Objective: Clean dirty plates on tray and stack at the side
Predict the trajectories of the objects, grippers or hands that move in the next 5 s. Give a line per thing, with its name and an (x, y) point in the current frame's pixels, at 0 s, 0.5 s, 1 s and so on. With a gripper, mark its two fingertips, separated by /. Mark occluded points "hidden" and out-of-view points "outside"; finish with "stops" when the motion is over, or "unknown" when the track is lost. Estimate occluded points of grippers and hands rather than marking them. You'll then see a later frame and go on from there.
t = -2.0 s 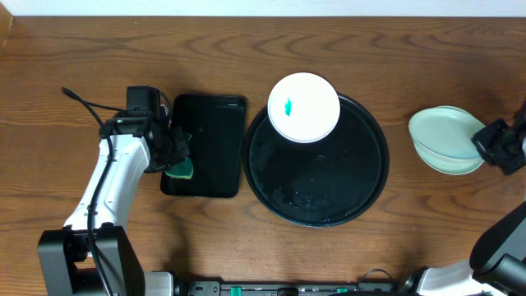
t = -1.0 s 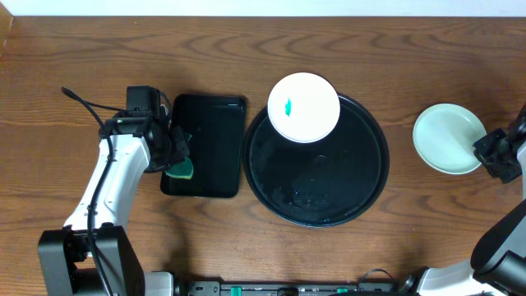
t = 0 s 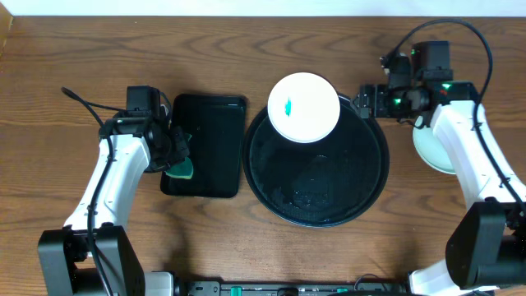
white plate: (303, 108) (303, 108) (303, 108) (303, 108) (304, 108) (311, 111) (333, 133) (340, 151) (335, 153) stops
green sponge: (180, 156) (180, 156) (180, 156) (180, 156) (180, 156) (180, 156) (180, 156) (180, 156) (181, 156) (186, 151) (195, 147)
robot's left gripper: (176, 153)/(178, 152) (176, 153)/(178, 152) (176, 153)/(178, 152) (176, 153)/(178, 152) (176, 153)/(178, 152) (176, 153)/(178, 152) (176, 153)/(178, 152) (176, 153)/(178, 152) (177, 151)/(178, 151) (179, 146)/(180, 146) (200, 145)/(202, 145)
robot's right gripper: (352, 102)/(382, 103) (359, 102)/(359, 102) (336, 100)/(359, 102) (333, 110)/(344, 110) (335, 110)/(344, 111) (336, 112)/(336, 112) (374, 133)/(374, 133) (379, 145)/(379, 145) (367, 160)/(369, 161) (372, 133)/(408, 147) (379, 134)/(415, 147)

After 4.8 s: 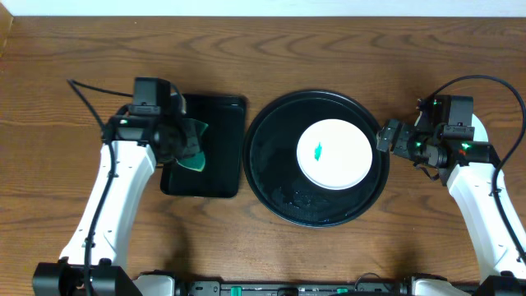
white plate: (334, 155) (334, 155) (334, 155) (334, 155) (334, 155) (334, 155) (334, 155) (334, 155) (330, 155) (319, 158) (311, 160)
green sponge: (192, 145) (199, 151) (202, 150) (204, 141) stops
robot's left gripper: (191, 142)/(192, 142) (201, 151)/(203, 151) (201, 148)/(203, 148) (202, 137)/(204, 137) stops
robot's right gripper: (379, 134)/(415, 147) (379, 134)/(415, 147) (379, 134)/(415, 147) (379, 132)/(415, 145) (388, 158)/(395, 160) (377, 154)/(394, 159) (371, 157)/(383, 160) (367, 159)/(371, 160) (368, 160)/(368, 160) (361, 161)/(361, 161) (338, 164)/(345, 166)

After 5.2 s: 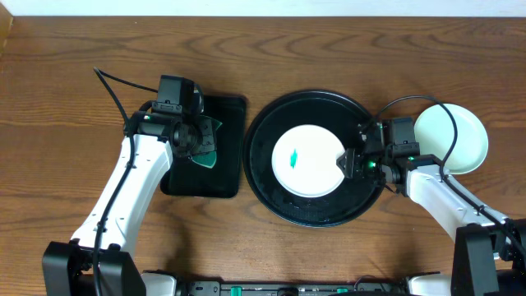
green sponge: (205, 141) (205, 141) (205, 141) (205, 141) (205, 139) (205, 139) (205, 139) (205, 139) (205, 139) (203, 139) (224, 131)
robot's left gripper: (204, 139)/(206, 139) (204, 139)/(205, 139) (204, 139)/(206, 139) (204, 139)/(205, 139) (204, 136)/(206, 136) (204, 136)/(206, 136) (204, 136)/(206, 136) (204, 136)/(206, 136) (204, 138)/(206, 138) (201, 137)/(202, 137) (215, 124)/(217, 124)
robot's right gripper: (337, 162)/(350, 164) (344, 161)/(349, 162) (331, 162)/(356, 163) (343, 165)/(346, 165) (344, 168)/(344, 168) (344, 170)/(344, 170) (342, 167)/(349, 169) (342, 166)/(342, 166) (347, 172)/(347, 172) stops

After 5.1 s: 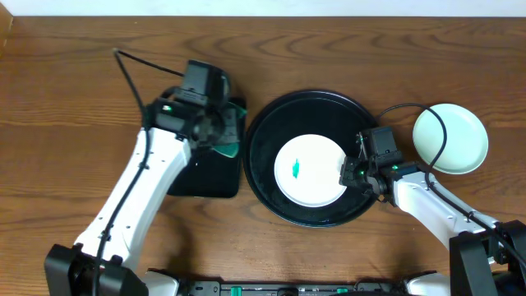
green sponge: (228, 129) (282, 138) (292, 154) (291, 155) (291, 155) (289, 151) (286, 153) (286, 156) (288, 159) stops
robot's left gripper: (228, 127)/(229, 127) (283, 136)/(285, 136) (292, 150)/(294, 150) (292, 152)/(294, 152) (292, 152)/(294, 152) (290, 149)/(291, 149) (286, 150)/(287, 150) (284, 151)/(285, 151) (286, 157)/(287, 157) stops

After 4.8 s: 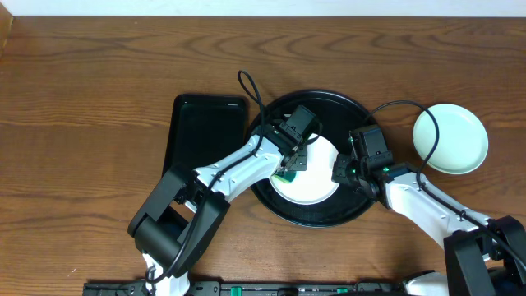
green sponge: (290, 161) (290, 161) (290, 161) (303, 161) (297, 159) (284, 158) (284, 160) (283, 158) (282, 156) (281, 154) (284, 159)
robot's left gripper: (290, 159)/(291, 159) (289, 159)/(291, 159) (293, 160)/(295, 160) (309, 164)/(310, 164) (298, 149)/(300, 149) (284, 153)/(286, 153) (283, 157)/(284, 157) (295, 161)/(296, 161) (307, 164)/(308, 164) (282, 152)/(284, 152) (285, 158)/(287, 158)

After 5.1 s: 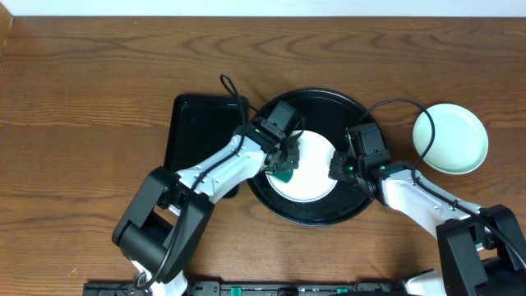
green sponge: (284, 160) (298, 171) (288, 140) (209, 143) (198, 158) stops
robot's left gripper: (288, 160)/(289, 160) (303, 171)/(304, 171) (285, 138)/(287, 138) (202, 138)/(203, 138) (194, 155)/(196, 155) (195, 155)/(197, 155) (189, 160)/(204, 158) (170, 128)/(199, 121) (137, 138)/(171, 128) stops

